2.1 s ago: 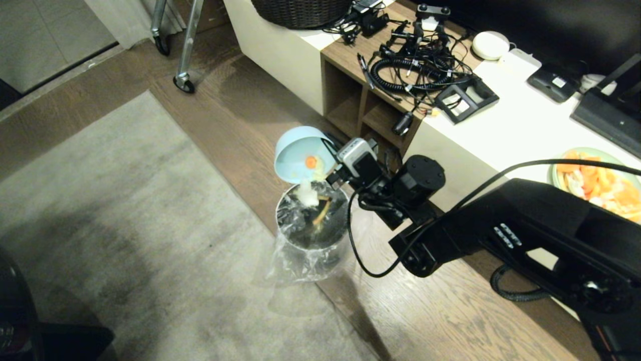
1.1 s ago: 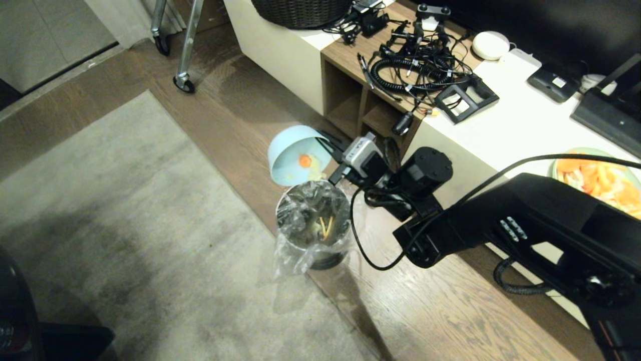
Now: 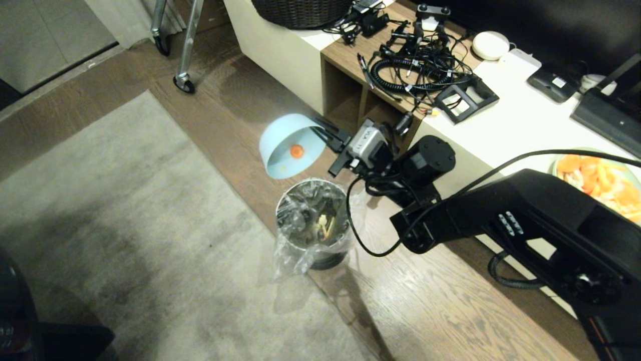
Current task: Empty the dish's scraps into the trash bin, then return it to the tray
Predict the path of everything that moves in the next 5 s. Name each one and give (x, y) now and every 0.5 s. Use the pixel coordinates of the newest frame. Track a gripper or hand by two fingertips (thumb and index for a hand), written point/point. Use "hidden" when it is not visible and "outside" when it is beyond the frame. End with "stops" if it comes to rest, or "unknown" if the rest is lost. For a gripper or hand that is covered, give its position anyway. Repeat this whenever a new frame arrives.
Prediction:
light blue bowl: (292, 146) (292, 140) (291, 129) (290, 118) (289, 109) (286, 101) (283, 91) (283, 77) (283, 66) (282, 60) (281, 52)
orange carrot slice: (296, 151) (296, 145) (294, 136) (293, 125) (292, 118) (289, 111) (287, 104) (287, 94) (287, 86) (287, 84) (287, 79)
robot's right gripper: (309, 121)/(310, 119) (308, 116)/(309, 114) (309, 104)/(310, 102) (308, 91)/(310, 89) (308, 81)/(310, 78) (305, 74)/(307, 72) (305, 63)/(307, 61) (306, 47)/(308, 45) (307, 33)/(309, 30) (308, 26)/(311, 23) (312, 9)/(314, 6)

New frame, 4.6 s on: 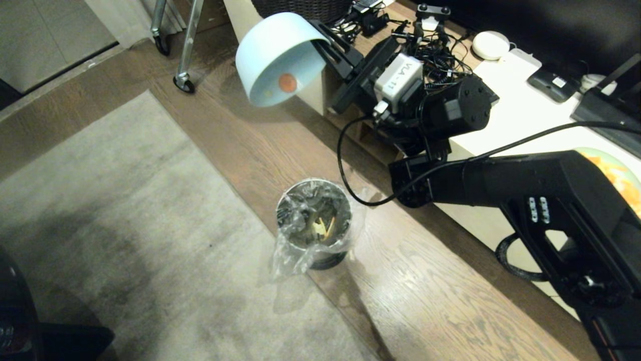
light blue bowl: (282, 59) (281, 50) (279, 42) (279, 35) (281, 35) (282, 66) (291, 116) (323, 163) (377, 187) (433, 235) (493, 279)
orange carrot slice: (287, 83) (287, 78) (286, 74) (317, 183) (324, 231) (324, 237) stops
robot's right gripper: (309, 25)/(311, 22) (312, 6)/(314, 3) (308, 6)/(310, 3) outside outside (310, 19)/(312, 16) (305, 93)/(307, 91) (336, 147)/(338, 145) (397, 160)/(398, 159) (449, 207)/(451, 207) (515, 281)/(517, 281)

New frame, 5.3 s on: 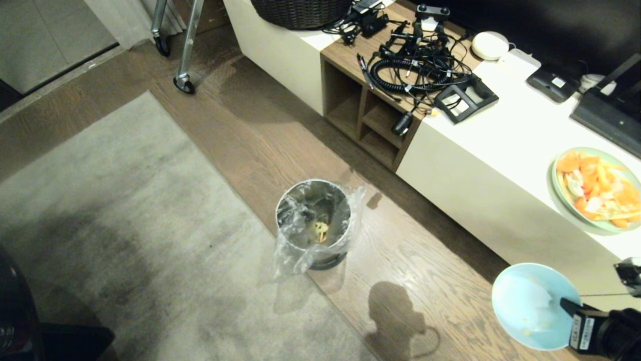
light blue bowl: (537, 307) (578, 342) (603, 360) (612, 360) (621, 360) stops
pale vegetable scraps: (322, 231) (322, 231) (322, 231) (322, 231) (322, 231) (322, 231) (322, 232) (322, 236) (322, 247) (322, 258) hidden
robot's right gripper: (561, 304)/(564, 304) (617, 356)/(620, 356) outside outside outside stops

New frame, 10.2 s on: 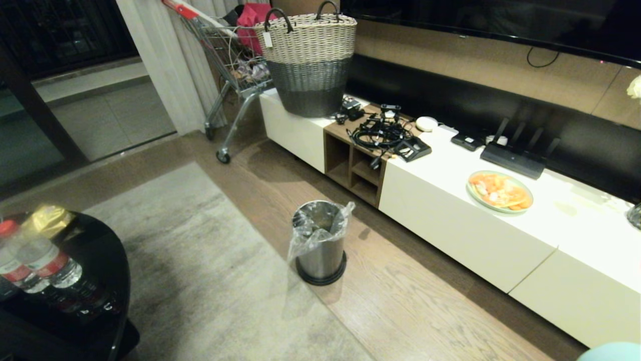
light blue bowl: (621, 360) (621, 360) (621, 360) (621, 360) (621, 360) (621, 360) (621, 360) (621, 360) (621, 360) (621, 360) (592, 349)
small grey packet: hidden hidden hidden hidden hidden hidden hidden hidden hidden (258, 105) (242, 88)
hand on the left: outside outside outside outside (42, 196)/(58, 196) (126, 167)/(141, 168) (203, 144)/(217, 146) (246, 135)/(259, 138) (264, 122)/(275, 126) (258, 106)/(267, 109) (244, 85)/(253, 84)
hand on the right: outside outside outside outside outside (70, 138)/(76, 145) (100, 131)/(106, 138) (157, 117)/(161, 124) (204, 109)/(209, 116) (243, 105)/(249, 112) (247, 104)/(251, 112)

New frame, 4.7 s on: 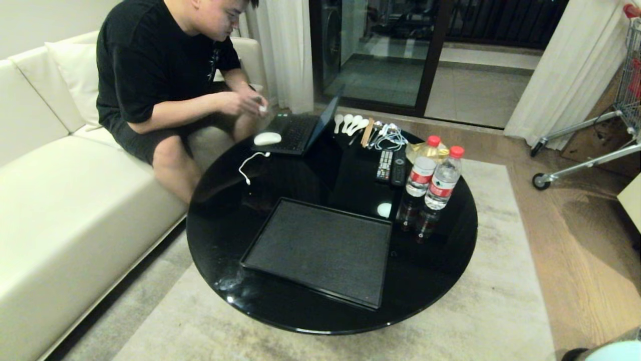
light blue bowl: (621, 360) (577, 343) (534, 325) (483, 305) (411, 273) (374, 271) (338, 265) (314, 248) (320, 238) (326, 236) (332, 237)
small grey packet: (258, 105) (234, 79) (210, 52) (215, 53) (244, 104) (224, 109) (226, 115) (225, 100) stops
hand on the left: (256, 101)/(264, 103) (237, 76)/(247, 75) (218, 51)/(230, 46) (224, 60)/(237, 56) (244, 108)/(251, 112) (226, 108)/(234, 114) (229, 115)/(236, 121) (229, 109)/(235, 115) (234, 105)/(239, 110) stops
hand on the right: (256, 104)/(262, 111) (243, 104)/(246, 112) (229, 103)/(230, 112) (219, 105)/(218, 115) (221, 105)/(226, 112) (225, 102)/(231, 110) (228, 107)/(234, 115) (229, 101)/(234, 108) (233, 97)/(239, 106) (234, 100)/(239, 110) (234, 105)/(238, 116)
robot's right gripper: outside outside (593, 286)/(595, 284) (484, 267)/(485, 265) (421, 252)/(423, 251) (396, 264)/(398, 264) (358, 262)/(360, 262) (336, 247)/(338, 247) (340, 237)/(342, 237) (352, 239)/(353, 239) (356, 241)/(357, 242)

